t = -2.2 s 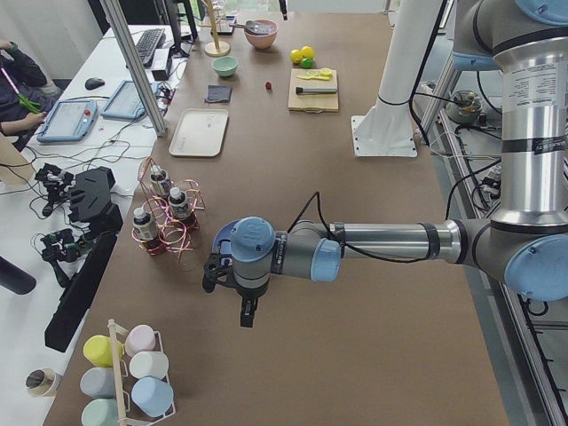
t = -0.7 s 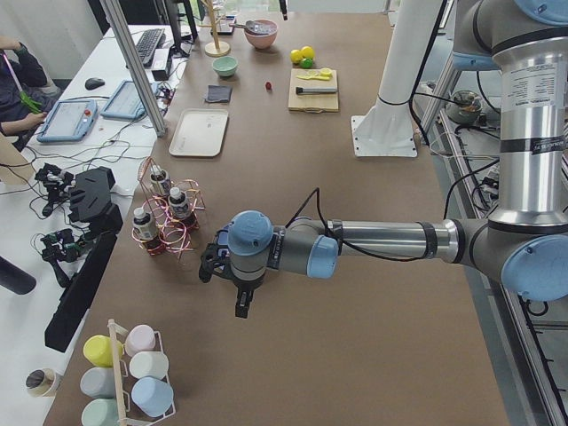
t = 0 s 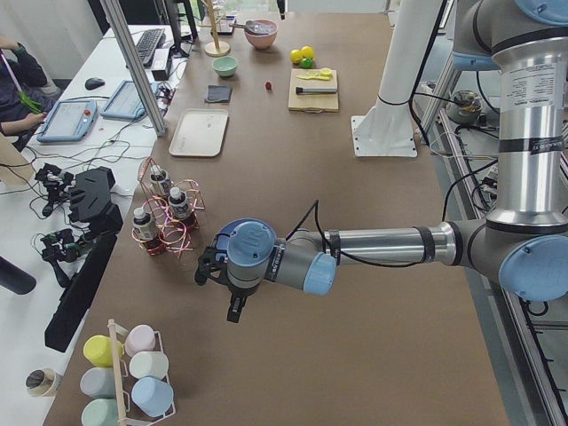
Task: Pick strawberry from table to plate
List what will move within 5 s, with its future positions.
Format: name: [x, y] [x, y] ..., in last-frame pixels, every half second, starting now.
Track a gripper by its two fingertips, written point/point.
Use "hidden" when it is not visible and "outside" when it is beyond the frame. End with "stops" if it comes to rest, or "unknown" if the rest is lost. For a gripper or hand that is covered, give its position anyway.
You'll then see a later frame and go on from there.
blue plate: [246, 247] [246, 247] [246, 247] [246, 247] [246, 247] [246, 247] [247, 244] [248, 216] [249, 181] [251, 147] [265, 135]
robot's left gripper: [234, 313]/[245, 282] [219, 296]/[232, 267] [223, 284]/[232, 258] [224, 280]/[232, 255] [229, 286]/[236, 264] [234, 284]/[240, 265] [238, 278]/[240, 271] [237, 255]/[237, 253] [236, 210]/[237, 209] [249, 169]/[249, 169] [264, 156]/[264, 155]
robot's right gripper: [283, 22]/[281, 16] [274, 20]/[270, 13] [267, 34]/[265, 26] [265, 43]/[263, 35] stops

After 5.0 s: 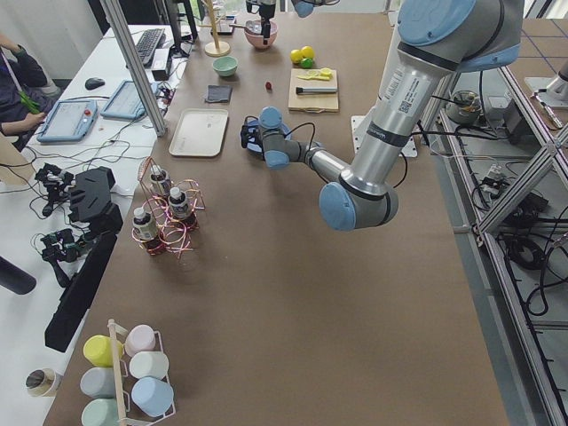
red strawberry: [268, 86] [268, 86] [268, 86] [268, 86] [268, 86] [268, 86] [268, 86] [268, 86] [268, 86] [268, 87] [264, 101]
robot's left gripper: [264, 156]/[264, 155] [267, 156]/[267, 150] [253, 168]/[254, 149] [244, 215]/[249, 192] [233, 267]/[242, 239] [227, 287]/[237, 257] [227, 290]/[237, 259] stops
robot's right gripper: [265, 47]/[263, 39] [264, 48]/[262, 39] [265, 52]/[263, 43] [265, 59]/[264, 50] [266, 70]/[264, 60] [267, 82]/[265, 72] [267, 91]/[266, 81] [269, 93]/[268, 84] [268, 93]/[268, 86] [268, 91]/[268, 88] [265, 95]/[266, 91]

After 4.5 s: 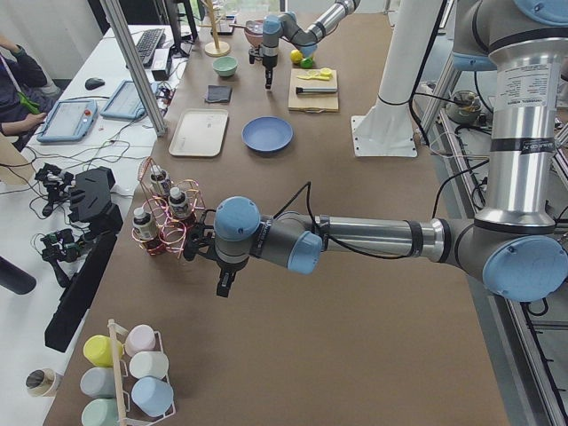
red strawberry: [268, 86] [265, 100] [261, 113] [260, 123] [263, 127] [265, 130] stops
robot's left gripper: [225, 289]/[235, 258] [226, 292]/[236, 260] [228, 299]/[237, 267] [229, 303]/[238, 271] [232, 305]/[240, 273] [232, 305]/[240, 273] [233, 306]/[241, 273] [231, 302]/[239, 270] [230, 302]/[238, 270] [236, 309]/[241, 276] [242, 314]/[245, 281]
robot's right gripper: [268, 91]/[268, 88] [266, 93]/[266, 90] [261, 113]/[263, 109] [258, 131]/[260, 127] [266, 139]/[267, 134] [265, 138]/[267, 134] [259, 134]/[262, 122] [249, 101]/[252, 90] [246, 51]/[245, 41] [261, 22]/[260, 13] [275, 15]/[276, 6]

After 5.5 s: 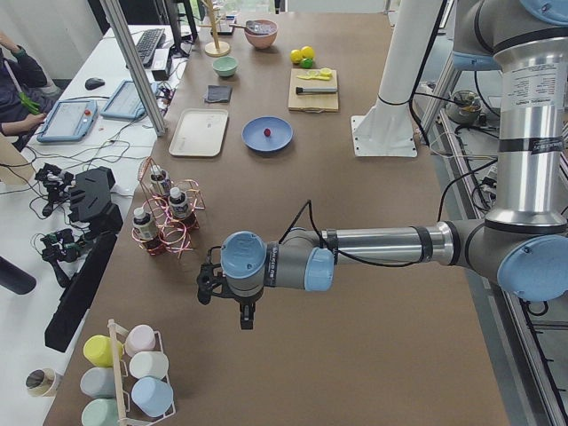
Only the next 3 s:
robot's left gripper: [248, 320]/[250, 286] [253, 330]/[253, 296] [254, 336]/[254, 302] [255, 337]/[255, 303] stops

